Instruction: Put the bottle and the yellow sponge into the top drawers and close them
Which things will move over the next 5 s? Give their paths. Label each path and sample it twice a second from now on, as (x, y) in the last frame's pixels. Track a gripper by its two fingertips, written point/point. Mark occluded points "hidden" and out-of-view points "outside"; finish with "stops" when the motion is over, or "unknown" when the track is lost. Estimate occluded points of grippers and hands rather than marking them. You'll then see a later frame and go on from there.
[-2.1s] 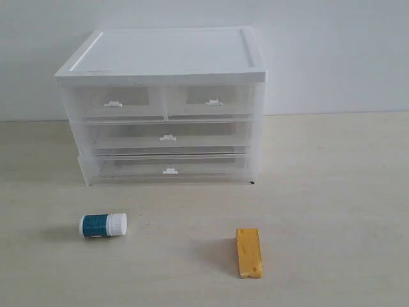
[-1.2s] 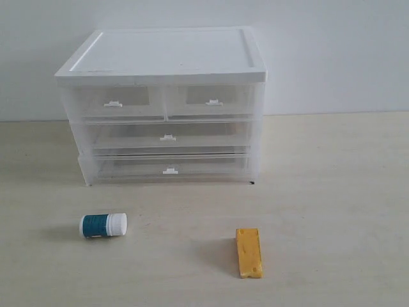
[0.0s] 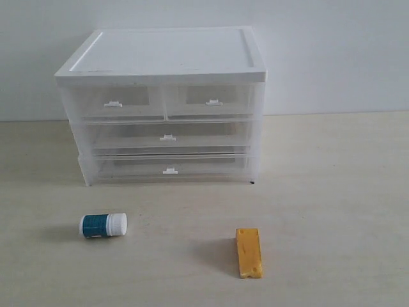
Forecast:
small clear plastic drawer: (211, 100) (211, 100) (211, 100) (211, 100) (211, 100) (211, 100) (211, 100) (211, 101) (211, 106) (212, 111) (213, 116)
robot's left gripper: outside (64, 86)/(65, 85) (101, 106)/(101, 105) (105, 104)/(106, 102) (106, 107)/(107, 106) stops
robot's right gripper: outside (309, 36)/(309, 36) (290, 79)/(290, 79) (233, 102)/(233, 102) (224, 108)/(224, 108) (213, 94)/(223, 114) (218, 102)/(220, 105) (217, 105)/(217, 105) (214, 117)/(214, 117) (215, 132)/(216, 132) (208, 132)/(216, 143)

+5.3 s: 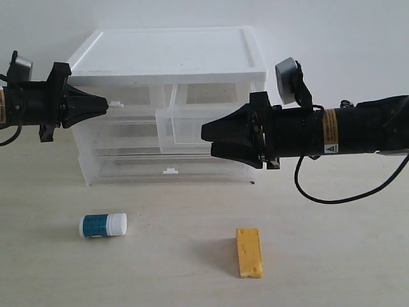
white bottle with teal label: (103, 225) (103, 225) (103, 225) (103, 226) (102, 230) (74, 236) (66, 171) (173, 68) (196, 92) (219, 116) (229, 126)
robot's left gripper: (107, 107)/(108, 106) (107, 107)/(108, 106) (107, 107)/(108, 106) (107, 107)/(108, 106) (107, 107)/(108, 106) (107, 107)/(108, 106) (98, 107)/(99, 106) stops
robot's right gripper: (201, 130)/(210, 147) (202, 195)/(215, 199) (95, 240)/(122, 207) (91, 227)/(109, 197) (88, 242)/(104, 214) (60, 245)/(72, 224) (53, 179)/(68, 154) (162, 73)/(179, 59) (197, 100)/(210, 86) (203, 100)/(228, 78) (162, 78)/(172, 80)

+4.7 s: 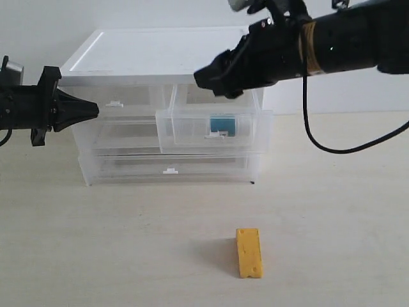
small clear plastic drawer: (213, 119) (213, 119) (213, 116) (212, 106) (212, 100) (212, 100) (212, 100) (212, 100) (212, 100) (214, 100) (216, 100)
small clear plastic drawer: (118, 102) (118, 102) (118, 102) (118, 102) (118, 102) (118, 102) (118, 102) (118, 102) (119, 102) (121, 104) (119, 116)
robot's left gripper: (97, 109)/(98, 108) (97, 109)/(98, 108) (97, 109)/(98, 108) (97, 110)/(98, 109) (99, 111)/(100, 109) (98, 117)/(104, 103) (117, 116)/(124, 95) (115, 116)/(122, 95) (118, 109)/(119, 105) (122, 112)/(122, 109) (121, 133)/(121, 130)
robot's right gripper: (194, 74)/(221, 59) (188, 122)/(188, 122) (208, 140)/(209, 140) (219, 106)/(219, 106) (215, 97)/(215, 97) stops

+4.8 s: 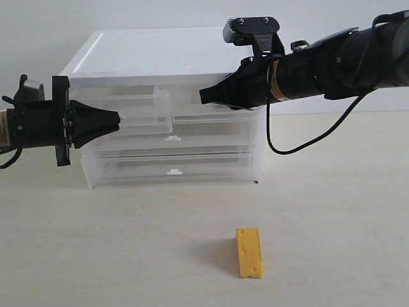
yellow sponge: (249, 253) (249, 253) (249, 253) (249, 253) (249, 253) (248, 248) (247, 243) (246, 237) (247, 234) (244, 233) (214, 175)
small clear plastic drawer: (120, 111) (118, 123) (116, 127) stops
robot's left gripper: (121, 124)/(122, 121) (118, 145)/(118, 142) (118, 165)/(123, 139) (109, 159)/(115, 132) (108, 150)/(114, 130) (108, 148)/(114, 129) (108, 147)/(114, 129) (108, 147)/(114, 130) (108, 147)/(114, 130) (108, 147)/(114, 130) (108, 149)/(114, 133)
robot's right gripper: (216, 97)/(216, 97) (216, 97)/(216, 97) (216, 97)/(216, 97) (236, 86)/(236, 86) (255, 212)/(280, 205) (228, 248)/(259, 233) (252, 246)/(255, 245) (218, 227)/(262, 213) (226, 236)/(264, 225) (234, 239)/(252, 232) (202, 187)/(220, 179)

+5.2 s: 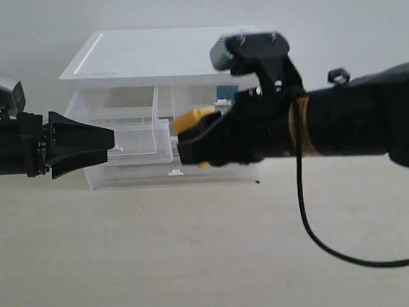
yellow sponge: (200, 136) (115, 73) (121, 95) (127, 117) (132, 131) (132, 113) (133, 95) stops
small clear plastic drawer: (116, 128) (116, 128) (116, 127) (116, 127) (117, 124) (119, 113) (122, 102) stops
robot's left gripper: (108, 153)/(115, 140) (110, 166)/(117, 153) (110, 164)/(117, 150) (107, 152)/(109, 150) (120, 143)/(120, 142) (99, 88)/(100, 87) (101, 87)/(102, 87) (78, 68)/(79, 67) outside stops
robot's right gripper: (180, 137)/(200, 130) (98, 73)/(117, 69) (98, 88)/(130, 80) (115, 19)/(116, 19) (166, 50)/(166, 50) (190, 87)/(190, 87) (203, 104)/(203, 104) (202, 96)/(202, 96) (310, 4)/(310, 4) outside outside

